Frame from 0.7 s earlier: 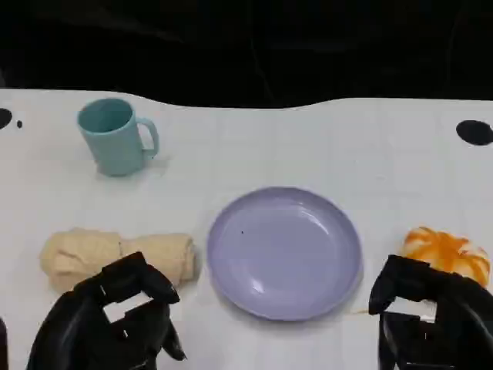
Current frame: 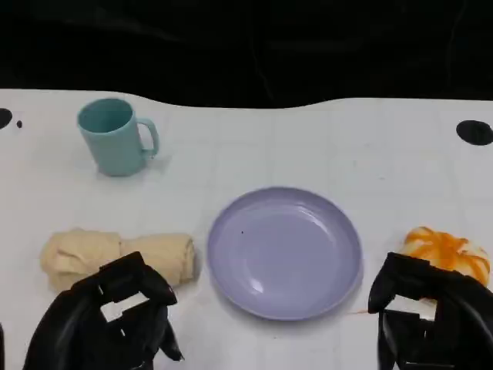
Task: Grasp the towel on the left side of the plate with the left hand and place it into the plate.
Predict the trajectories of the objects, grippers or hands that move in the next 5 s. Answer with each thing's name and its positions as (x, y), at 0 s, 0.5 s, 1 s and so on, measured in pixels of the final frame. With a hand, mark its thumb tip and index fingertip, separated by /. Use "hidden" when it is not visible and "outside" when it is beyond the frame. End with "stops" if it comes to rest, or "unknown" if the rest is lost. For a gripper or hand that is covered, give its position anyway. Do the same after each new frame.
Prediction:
rolled beige towel: (117, 260) (117, 260) (117, 260) (117, 260) (116, 256) (117, 258) (145, 245) (189, 218) (253, 223) (270, 263) (270, 263)
left robot hand: (163, 305)/(173, 301) (151, 302)/(163, 266) (140, 299)/(154, 232) (129, 295)/(146, 207) (120, 290)/(142, 222) (124, 286)/(143, 233) (156, 270)/(170, 219) (201, 246)/(212, 192) (258, 250)/(273, 198) (272, 266)/(295, 220) (248, 269)/(269, 223)
right robot hand: (383, 314)/(372, 310) (381, 313)/(370, 309) (378, 312)/(368, 309) (377, 311)/(366, 308) (377, 314)/(366, 311) (377, 315)/(365, 312) (375, 316)/(363, 312) (373, 316)/(360, 313) (381, 316)/(368, 313) (390, 307)/(375, 304) (394, 312)/(378, 308)

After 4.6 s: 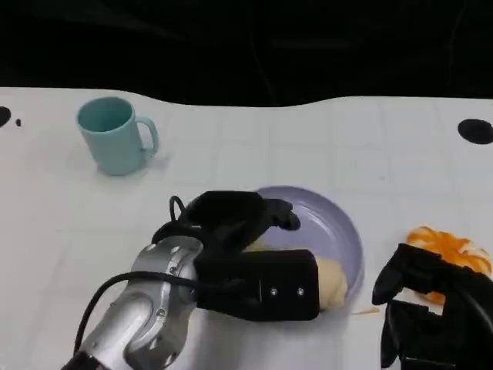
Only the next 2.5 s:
rolled beige towel: (270, 273) (270, 260) (269, 248) (268, 235) stops
left robot hand: (272, 270)/(297, 225) (242, 269)/(262, 222) (212, 268)/(228, 219) (182, 267)/(193, 216) (123, 299)/(144, 282) (143, 286)/(159, 271)
right robot hand: (391, 305)/(376, 301) (394, 314)/(378, 309) (397, 323)/(381, 317) (400, 332)/(383, 325) (397, 322)/(382, 316) (400, 321)/(386, 315)

